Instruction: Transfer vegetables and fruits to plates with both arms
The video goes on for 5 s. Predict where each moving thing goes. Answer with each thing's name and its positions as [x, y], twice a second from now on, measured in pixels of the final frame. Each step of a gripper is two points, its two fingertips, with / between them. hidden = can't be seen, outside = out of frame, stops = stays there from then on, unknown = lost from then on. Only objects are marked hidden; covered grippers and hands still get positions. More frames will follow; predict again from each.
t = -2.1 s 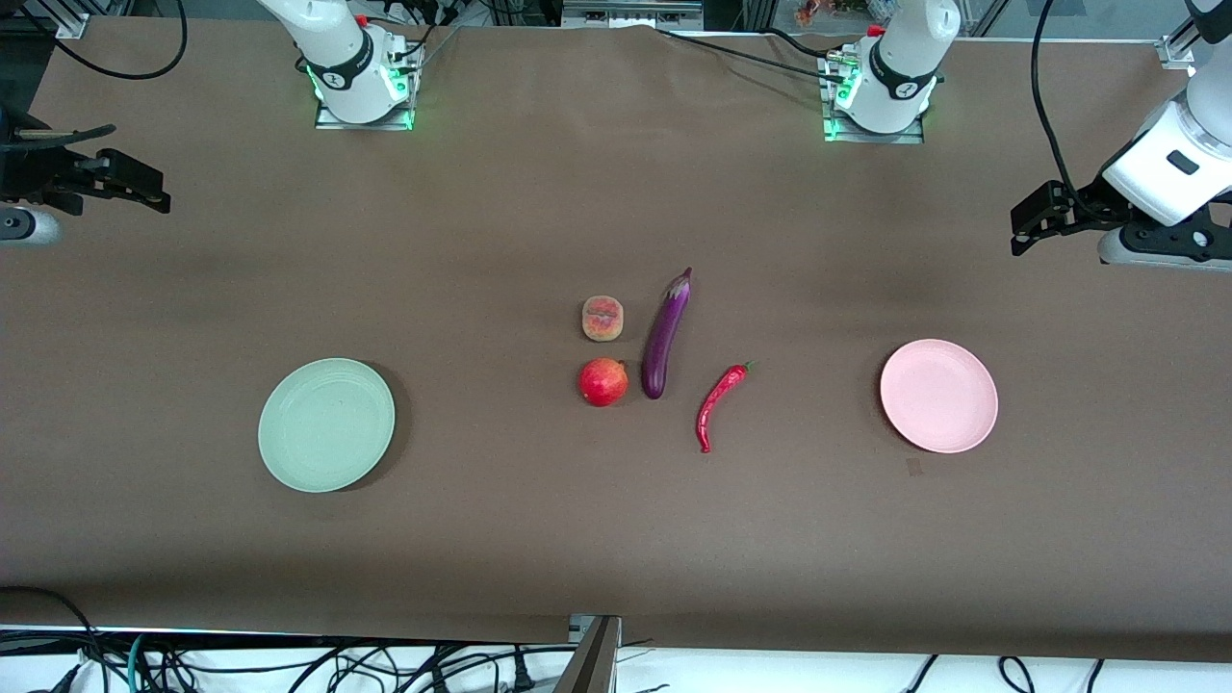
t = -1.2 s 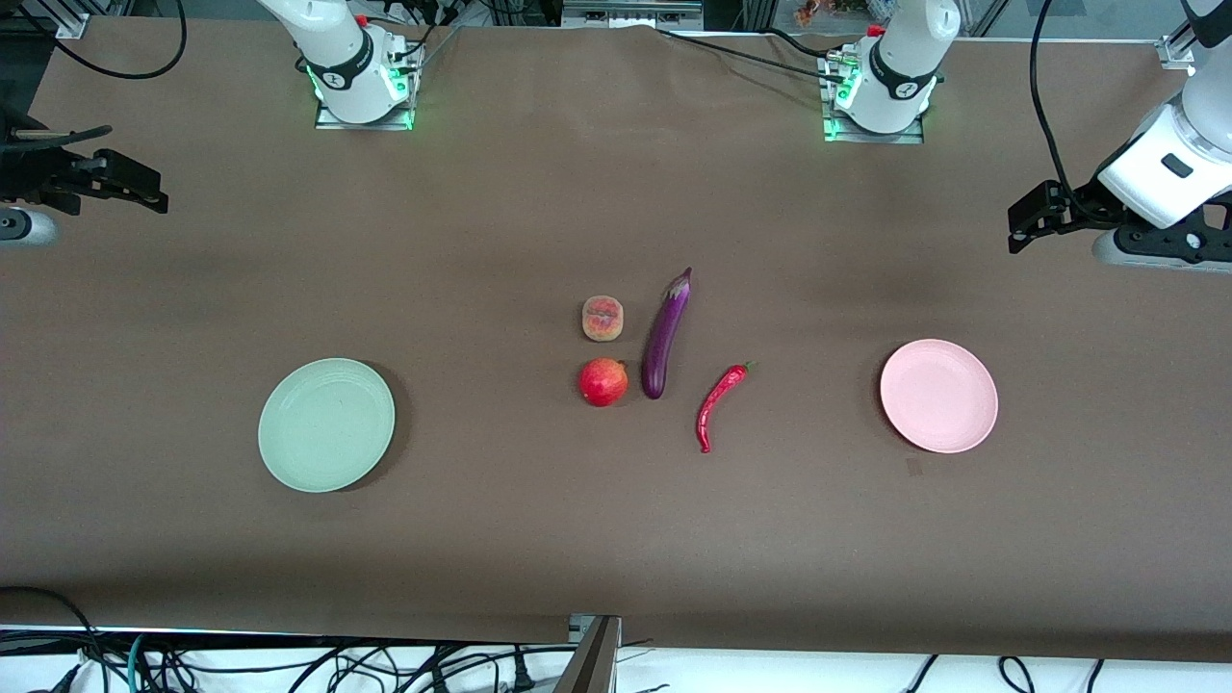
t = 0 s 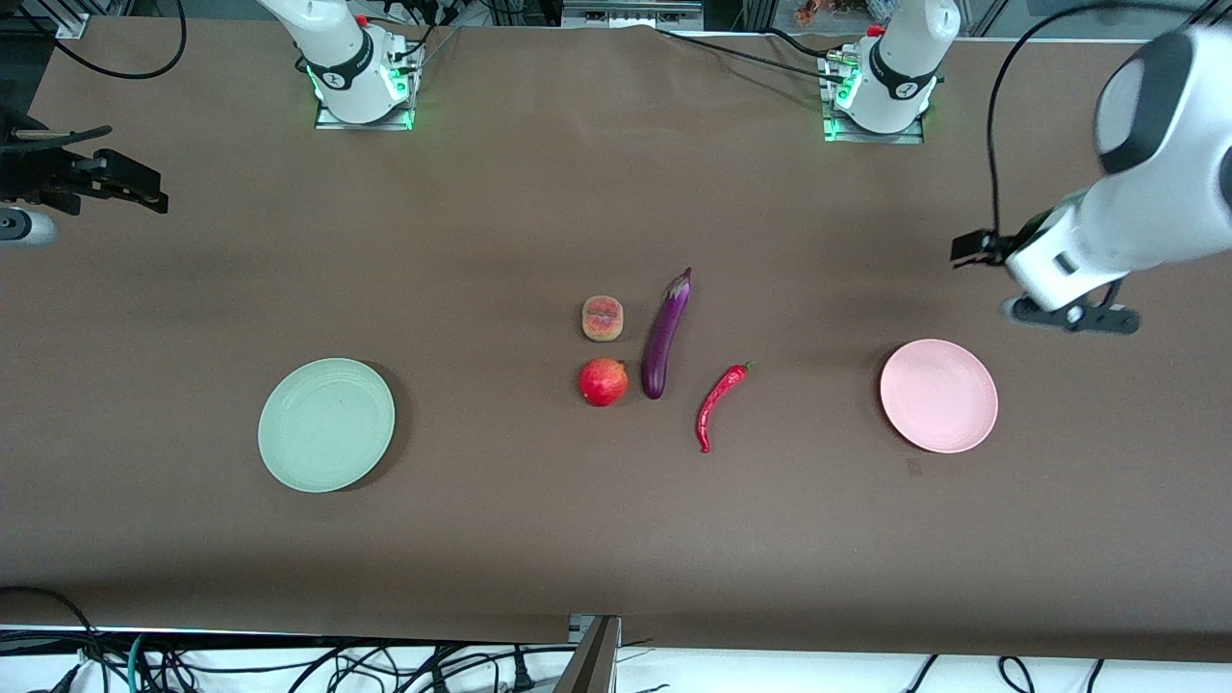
red chili pepper: [716, 402] [716, 402] [716, 402] [724, 406] [732, 410] [791, 412] [901, 413] [947, 407] [934, 398] stops
robot's left gripper: [956, 264]/[1025, 272] [823, 359]/[879, 377] [727, 368]/[777, 387] [702, 369]/[749, 388] [714, 380]/[732, 387] [790, 379]/[803, 383] [939, 386]/[953, 389] [928, 388]/[944, 392] [915, 387]/[968, 401] [831, 363]/[887, 379] [744, 346]/[799, 354]
robot's right gripper: [82, 208]/[162, 207] [82, 208]/[162, 207] [83, 209]/[163, 208] [111, 234]/[186, 232] [179, 277]/[247, 271] [332, 333]/[393, 331] [473, 328]/[529, 338] [551, 325]/[601, 339] [568, 323]/[616, 337] [579, 316]/[627, 329] [582, 321]/[619, 331]

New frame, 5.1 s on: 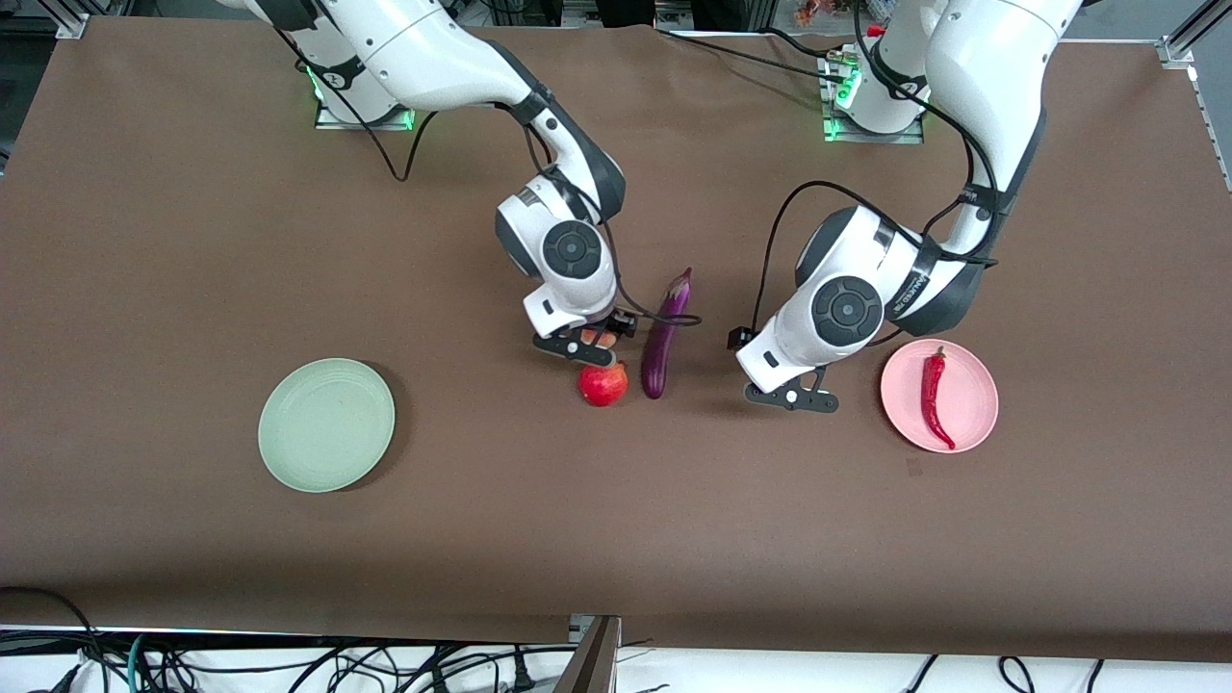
peach: [601, 327] [466, 350] [320, 379] [291, 402] [287, 409] [283, 412] [280, 413] [286, 412] stops
red pomegranate: [603, 381] [603, 381] [603, 381] [603, 381] [603, 381] [603, 381] [602, 382] [601, 383] [596, 386] [573, 390] [550, 394]
purple eggplant: [666, 335] [666, 335] [666, 335] [668, 338] [747, 349] [845, 362] [922, 372] stops
robot's left gripper: [743, 347]/[797, 355] [709, 345]/[761, 356] [633, 322]/[681, 330] [641, 330]/[669, 334] [764, 338]/[787, 338] [916, 358]/[938, 360] [906, 371]/[926, 373] [908, 383]/[966, 389] [1005, 347]/[1085, 345] [1021, 296]/[1102, 297] [1006, 271]/[1082, 272]
robot's right gripper: [577, 323]/[615, 334] [446, 345]/[489, 353] [290, 380]/[333, 385] [274, 398]/[314, 404] [273, 410]/[313, 417] [291, 403]/[345, 410] [437, 383]/[488, 403] [550, 379]/[596, 402] [573, 377]/[617, 399] [578, 373]/[622, 394] [564, 385]/[602, 402]

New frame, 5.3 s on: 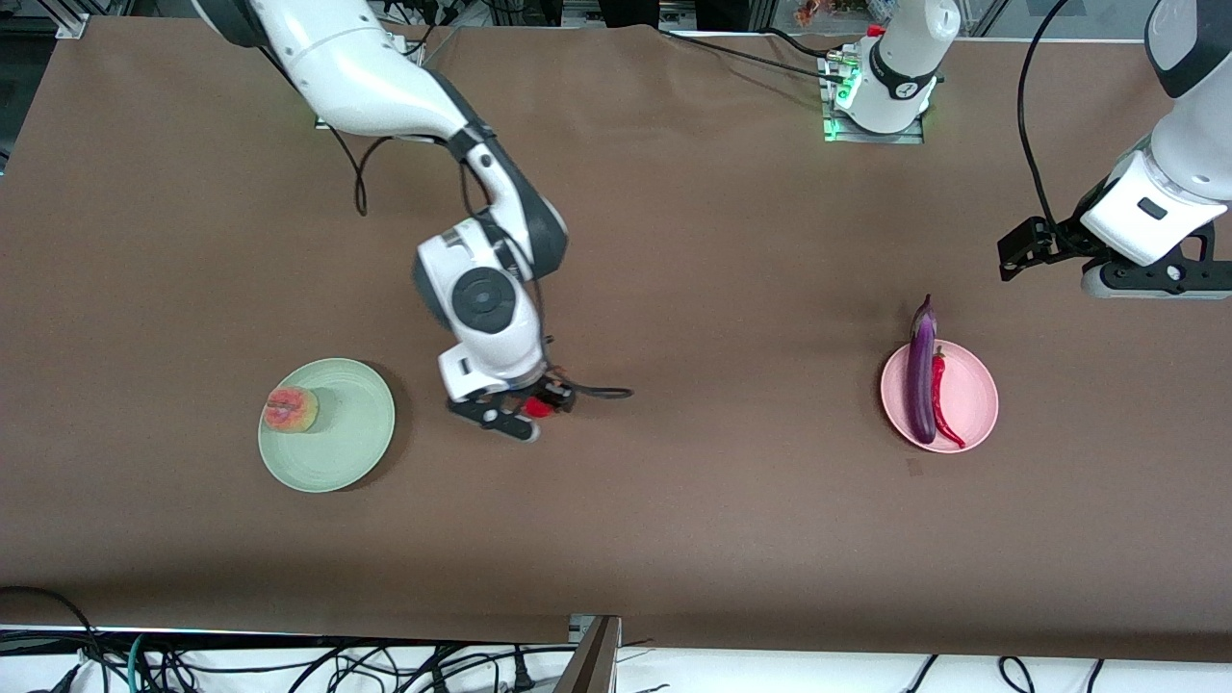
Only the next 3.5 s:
red pomegranate: [537, 397] [427, 390] [346, 389] [342, 402] stops
robot's right gripper: [512, 391]/[553, 407] [354, 395]/[401, 404] [312, 399]/[358, 405] [311, 412]/[359, 417] [273, 399]/[333, 400] [193, 347]/[263, 344] [126, 248]/[205, 246] [58, 199]/[142, 202]

